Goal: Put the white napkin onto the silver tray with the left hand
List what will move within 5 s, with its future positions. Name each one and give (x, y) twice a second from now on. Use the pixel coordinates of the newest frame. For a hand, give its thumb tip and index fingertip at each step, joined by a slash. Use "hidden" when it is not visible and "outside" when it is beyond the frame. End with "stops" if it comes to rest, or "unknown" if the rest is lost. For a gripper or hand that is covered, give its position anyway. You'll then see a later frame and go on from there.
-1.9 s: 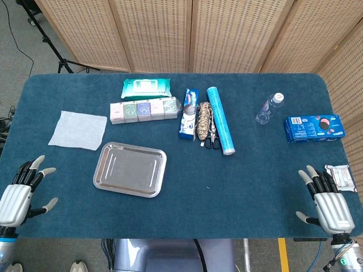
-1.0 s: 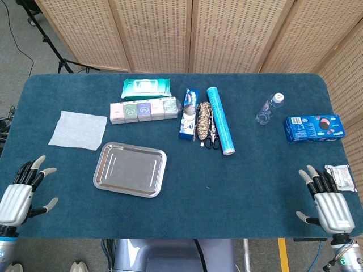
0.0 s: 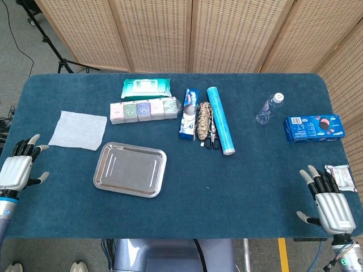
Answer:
white napkin: (79, 130) (79, 130) (79, 130) (79, 130) (79, 130) (79, 130) (79, 130) (80, 128) (81, 124) (92, 124) (114, 131)
left robot hand: (48, 173)/(48, 147) (57, 162)/(58, 142) (66, 156)/(67, 138) (70, 152)/(73, 138) (73, 149)/(75, 139) (73, 146)/(74, 141) (72, 146)/(73, 143) (73, 144)/(73, 142) (73, 138)/(73, 136) (85, 137)/(85, 135) (102, 147)/(102, 144)
right robot hand: (297, 212)/(301, 171) (298, 211)/(302, 170) (299, 211)/(303, 169) (300, 210)/(304, 169) (301, 209)/(306, 168) (301, 209)/(306, 168) (301, 210)/(306, 168) (301, 210)/(307, 168) (302, 211)/(307, 169) (303, 212)/(309, 170) (304, 212)/(311, 170)

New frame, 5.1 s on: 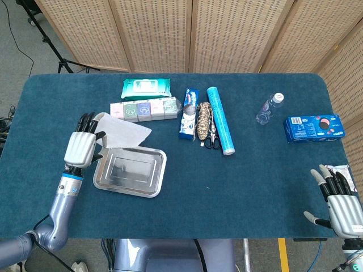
white napkin: (119, 133) (131, 153) (139, 160) (135, 164) (134, 167) (134, 167) (134, 167) (134, 167) (134, 167) (134, 168) (131, 169)
left robot hand: (105, 149)/(105, 146) (116, 167)/(117, 164) (125, 176)/(125, 173) (123, 180)/(119, 181) (122, 182)/(118, 184) (133, 182)/(134, 172) (129, 186)/(131, 169) (123, 184)/(125, 168) (121, 186)/(123, 170) (121, 190)/(123, 175) (120, 193)/(122, 179)

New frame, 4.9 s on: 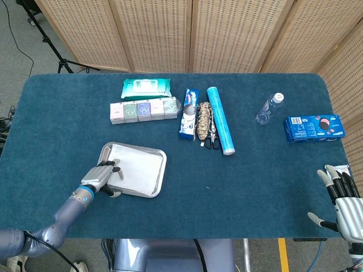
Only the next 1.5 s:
left robot hand: (120, 193)/(123, 178) (119, 194)/(122, 180) (125, 182)/(128, 165) (104, 175)/(104, 155)

